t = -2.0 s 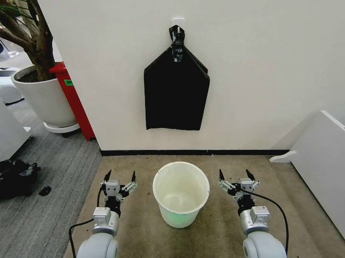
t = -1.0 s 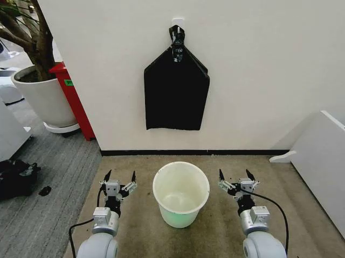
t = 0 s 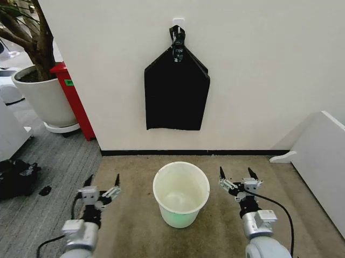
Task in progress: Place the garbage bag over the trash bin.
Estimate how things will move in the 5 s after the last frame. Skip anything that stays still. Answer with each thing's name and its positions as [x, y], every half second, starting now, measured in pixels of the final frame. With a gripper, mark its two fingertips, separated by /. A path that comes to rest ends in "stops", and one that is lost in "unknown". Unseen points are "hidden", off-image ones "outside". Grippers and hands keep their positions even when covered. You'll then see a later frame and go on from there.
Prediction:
robot's left gripper: [94, 176]/[118, 175] [70, 179]/[100, 177] [71, 179]/[100, 177] [72, 172]/[100, 170] [69, 176]/[98, 174] [66, 178]/[96, 176] [66, 178]/[95, 176] [65, 178]/[95, 175] [65, 178]/[95, 175] [64, 175]/[94, 172] [64, 174]/[94, 171]
robot's right gripper: [246, 167]/[222, 168] [255, 162]/[228, 161] [246, 162]/[222, 159] [213, 145]/[203, 134] [190, 110]/[187, 93] [174, 73]/[172, 51] [177, 62]/[173, 40] [179, 58]/[176, 41] [179, 51]/[178, 45] [179, 52]/[179, 52] [174, 70]/[174, 70]

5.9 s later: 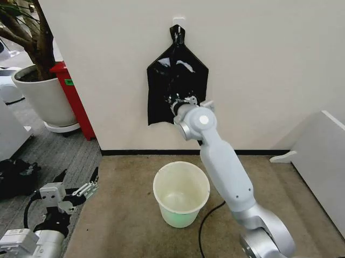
robot's left gripper: [65, 171]/[95, 168] [66, 170]/[96, 168] [66, 170]/[96, 168] [67, 171]/[97, 168] [67, 171]/[97, 169] [67, 171]/[97, 169] [69, 167]/[98, 166] [73, 150]/[103, 151] [80, 136]/[109, 139] [89, 110]/[117, 117] [95, 99]/[122, 105]
robot's right gripper: [170, 100]/[170, 100] [176, 116]/[176, 115] [182, 131]/[182, 130] [183, 133]/[183, 133] [182, 132]/[182, 132] [185, 142]/[185, 142] [179, 133]/[179, 133] [180, 141]/[177, 138] [191, 147]/[178, 139] [196, 146]/[183, 136] [201, 146]/[188, 136]

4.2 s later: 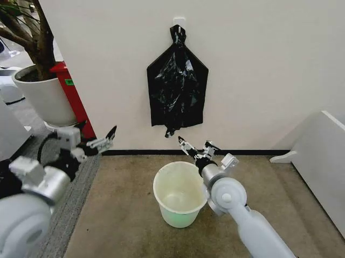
robot's left gripper: [86, 122]/[114, 127] [90, 105]/[117, 112] [100, 94]/[126, 99] [109, 81]/[134, 87] [116, 70]/[140, 77] [124, 38]/[150, 46] [122, 42]/[148, 51] [151, 60]/[174, 70] [162, 76]/[183, 86] [164, 83]/[184, 92] [155, 85]/[175, 93]
robot's right gripper: [193, 147]/[180, 138] [197, 147]/[184, 137] [204, 145]/[191, 135] [203, 144]/[191, 134] [204, 144]/[192, 134] [208, 144]/[196, 133] [207, 144]/[195, 133] [210, 144]/[198, 133] [213, 144]/[202, 133] stops

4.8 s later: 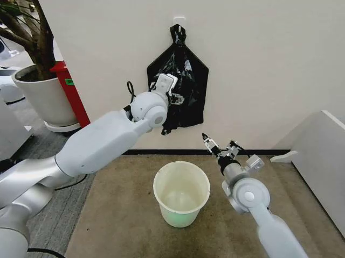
black garbage bag: [176, 89] [175, 89] [174, 89] [174, 89] [174, 88] [171, 86] [168, 86] [166, 86] stops
robot's left gripper: [160, 85]/[179, 94] [147, 80]/[168, 88] [151, 79]/[166, 86] [156, 84]/[161, 85] [157, 84]/[157, 84] [152, 67]/[153, 67] [154, 66]/[154, 66] [151, 65]/[151, 65] [144, 63]/[144, 63] stops
robot's right gripper: [215, 146]/[204, 134] [216, 146]/[204, 135] [216, 146]/[205, 135] [221, 146]/[209, 135] [232, 136]/[219, 125] [224, 105]/[207, 100] [206, 80]/[185, 75] [199, 77]/[177, 74] [173, 71]/[159, 62] [172, 76]/[160, 60] [170, 76]/[161, 58]

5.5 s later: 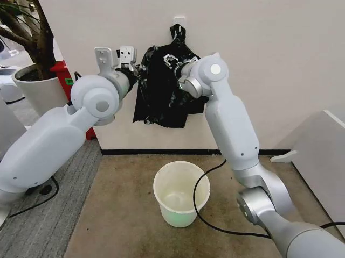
black garbage bag: [164, 85] [164, 85] [164, 85] [162, 84] [161, 83] [160, 85] [159, 89] [157, 88] [156, 86] stops
robot's left gripper: [144, 65]/[145, 65] [145, 64]/[146, 64] [145, 64]/[145, 64] [135, 61]/[135, 61] [119, 61]/[119, 61] [116, 67]/[116, 67] [119, 63]/[119, 63] [122, 63]/[122, 63] [125, 63]/[125, 63] stops
robot's right gripper: [174, 78]/[165, 61] [175, 79]/[169, 67] [172, 75]/[172, 75] [175, 74]/[175, 74] [186, 76]/[186, 76] [205, 79]/[205, 79] [199, 82]/[198, 81] [197, 69]/[185, 62] [194, 74]/[172, 68] [196, 79]/[175, 72] [192, 80]/[181, 76]

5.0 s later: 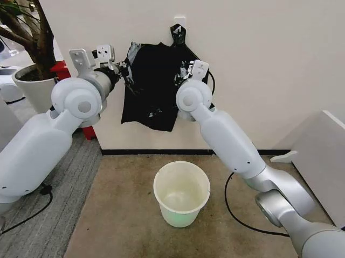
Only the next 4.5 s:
black garbage bag: [155, 86] [158, 85] [164, 92] [165, 104] [180, 92] [192, 118] [197, 138] [190, 147] [184, 154] [180, 140]
robot's left gripper: [125, 62]/[125, 62] [124, 63]/[124, 63] [129, 78]/[129, 78] [132, 95]/[133, 95] [144, 80]/[144, 80] [161, 112]/[161, 112] [157, 113]/[157, 114] [150, 134]/[150, 134] [147, 135]/[147, 135] [136, 114]/[136, 114]
robot's right gripper: [192, 80]/[181, 76] [194, 75]/[194, 75] [195, 81]/[195, 81] [194, 97]/[194, 97] [219, 75]/[219, 75] [233, 105]/[233, 105] [243, 104]/[243, 104] [230, 118]/[230, 118] [216, 125]/[216, 125] [214, 110]/[214, 110]

